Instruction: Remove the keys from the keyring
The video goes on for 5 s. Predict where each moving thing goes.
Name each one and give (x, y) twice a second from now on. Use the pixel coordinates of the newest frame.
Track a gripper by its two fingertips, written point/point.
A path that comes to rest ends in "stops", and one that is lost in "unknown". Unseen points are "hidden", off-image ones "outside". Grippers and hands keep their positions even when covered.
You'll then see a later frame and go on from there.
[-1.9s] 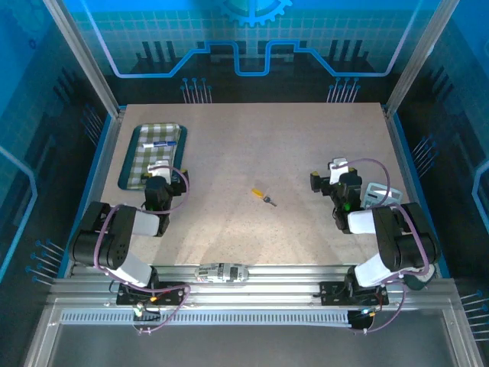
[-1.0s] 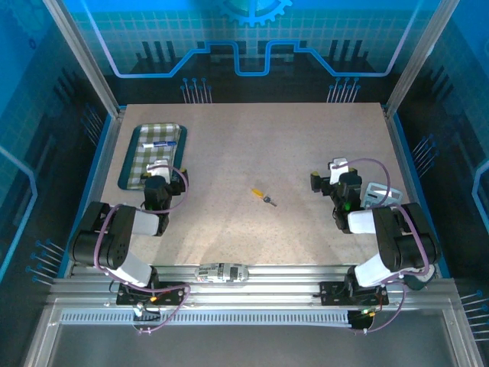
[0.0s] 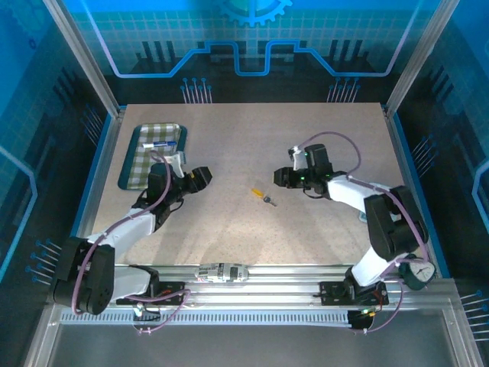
key on keyring with yellow tag: (263, 196) (263, 196) (263, 196) (262, 196) (262, 196) (260, 192) (255, 172) (253, 162) (254, 166) stops
robot's left gripper: (196, 174)/(209, 170) (205, 181)/(218, 177) (205, 182)/(218, 178) (204, 184)/(217, 179) (203, 184)/(217, 179) (203, 184)/(217, 180) (211, 173)/(222, 171) (236, 146)/(240, 150) (245, 158)/(246, 164) (252, 167)/(252, 167) (248, 163)/(248, 163)
robot's right gripper: (274, 177)/(281, 177) (261, 191)/(267, 191) (261, 195)/(267, 194) (261, 196)/(264, 196) (258, 200)/(263, 199) (262, 200)/(265, 199) (261, 185)/(261, 185) (256, 152)/(257, 150) (254, 160)/(255, 159) (253, 162)/(253, 161) (259, 163)/(275, 143)

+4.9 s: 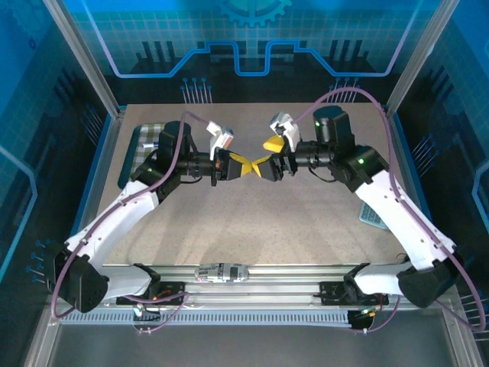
key on keyring with yellow tag: (251, 167) (251, 166) (251, 166) (252, 168) (252, 168) (252, 167) (253, 167) (252, 170) (250, 175) (248, 180) (246, 186)
robot's left gripper: (251, 166)/(251, 166) (248, 159)/(248, 160) (251, 164)/(251, 164) (252, 164)/(252, 165) (251, 162)/(251, 162) (251, 162)/(251, 162) (250, 162)/(250, 162) (249, 156)/(251, 165) (234, 151)/(238, 163) (237, 172)/(239, 181) (241, 174)/(242, 184)
robot's right gripper: (254, 164)/(265, 147) (263, 162)/(272, 147) (263, 168)/(267, 154) (263, 170)/(266, 158) (257, 171)/(258, 162) (256, 166)/(257, 158) (256, 162)/(256, 160) (255, 160)/(255, 160) (257, 154)/(257, 154) (251, 177)/(251, 176) (249, 183)/(249, 182)

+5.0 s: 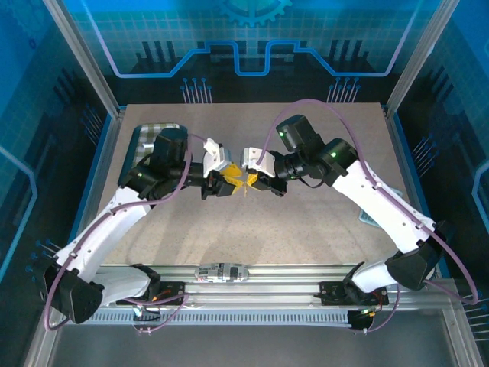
key on keyring with yellow tag: (246, 186) (246, 187) (249, 181) (252, 162) (253, 154) (253, 155) (252, 154) (254, 156) (252, 169) (250, 179) (249, 177)
robot's left gripper: (241, 174)/(243, 184) (245, 183)/(245, 183) (249, 175)/(249, 176) (253, 151)/(253, 151) (252, 149)/(252, 149) (251, 148)/(251, 149) (249, 146)/(249, 151) (231, 140)/(235, 151) (235, 167)/(237, 178) (238, 173)/(240, 185) (243, 171)/(244, 183)
robot's right gripper: (249, 183)/(249, 182) (250, 183)/(250, 183) (263, 167)/(269, 154) (266, 153)/(269, 146) (261, 154)/(262, 147) (256, 154)/(256, 154) (257, 154)/(257, 153) (259, 155)/(259, 155) (260, 176)/(260, 176) (257, 171)/(257, 171) (254, 174)/(254, 173)

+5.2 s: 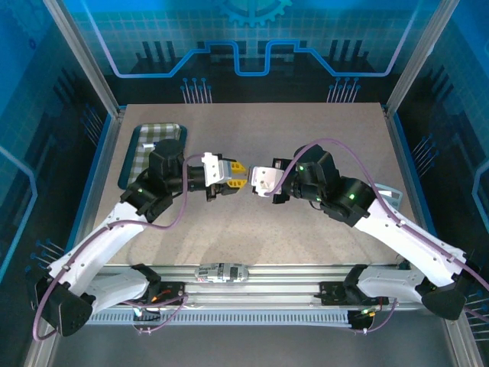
key on keyring with yellow tag: (249, 177) (249, 177) (250, 177) (251, 178) (251, 178) (251, 178) (251, 178) (250, 169) stops
robot's left gripper: (246, 171)/(247, 180) (248, 174)/(249, 181) (247, 175)/(248, 181) (247, 177)/(248, 178) (249, 175)/(250, 182) (249, 175)/(250, 183) (249, 179)/(249, 179) (250, 173)/(250, 173) (251, 159)/(252, 159) (252, 164)/(252, 165) (250, 165)/(250, 165)
robot's right gripper: (254, 175)/(254, 174) (254, 177)/(254, 176) (254, 178)/(254, 177) (255, 178)/(255, 177) (255, 177)/(255, 176) (255, 177)/(255, 177) (256, 178)/(256, 178) (266, 181)/(273, 162) (267, 173)/(272, 162) (260, 175)/(263, 162) (256, 173)/(258, 159)

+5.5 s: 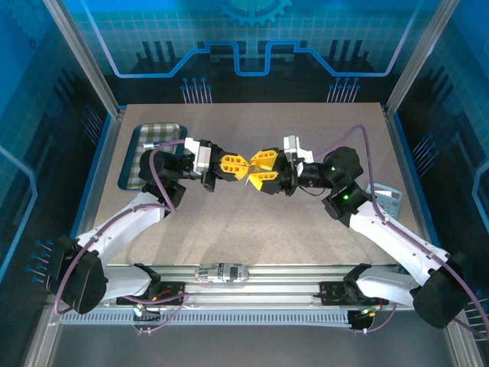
key on keyring with yellow tag: (250, 171) (251, 170) (252, 168) (252, 169) (254, 171) (258, 169) (257, 167) (250, 144) (248, 149) (246, 155) (246, 155)
robot's left gripper: (250, 166)/(250, 166) (249, 166)/(249, 167) (247, 164)/(247, 164) (246, 163)/(246, 164) (246, 166)/(246, 166) (243, 161)/(243, 161) (242, 157)/(243, 168) (245, 160)/(250, 173) (237, 154)/(247, 169) (242, 147)/(251, 161) (245, 145)/(253, 159)
robot's right gripper: (251, 175)/(251, 162) (249, 175)/(250, 162) (253, 170)/(254, 166) (254, 168)/(254, 167) (255, 172)/(255, 171) (259, 168)/(260, 167) (259, 166)/(259, 166) (251, 144)/(252, 143) (253, 151)/(253, 151) (248, 158)/(249, 158) (248, 159)/(248, 159)

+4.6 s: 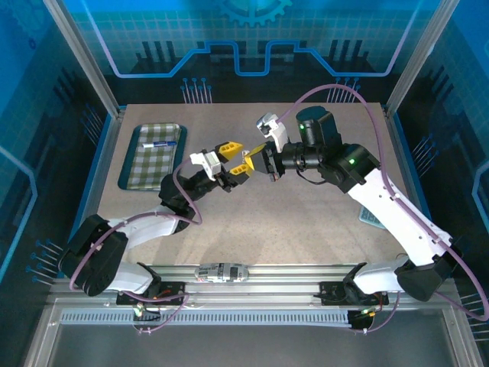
key on keyring with yellow tag: (245, 156) (246, 155) (247, 155) (248, 155) (248, 156) (249, 158) (251, 163) (249, 166) (247, 166) (247, 167) (251, 171)
robot's left gripper: (243, 146)/(252, 160) (246, 146)/(253, 159) (247, 148)/(254, 162) (249, 148)/(256, 162) (250, 150)/(254, 159) (253, 157)/(253, 157) (254, 162)/(254, 162) (255, 164)/(255, 164) (253, 165)/(253, 165) (251, 166)/(251, 166) (253, 171)/(253, 171)
robot's right gripper: (248, 159)/(248, 158) (247, 160)/(248, 159) (249, 158)/(250, 157) (250, 158)/(250, 158) (250, 160)/(250, 160) (251, 160)/(251, 159) (253, 164)/(254, 164) (254, 166)/(254, 165) (251, 168)/(252, 167) (247, 167)/(247, 167) (249, 176)/(249, 175)

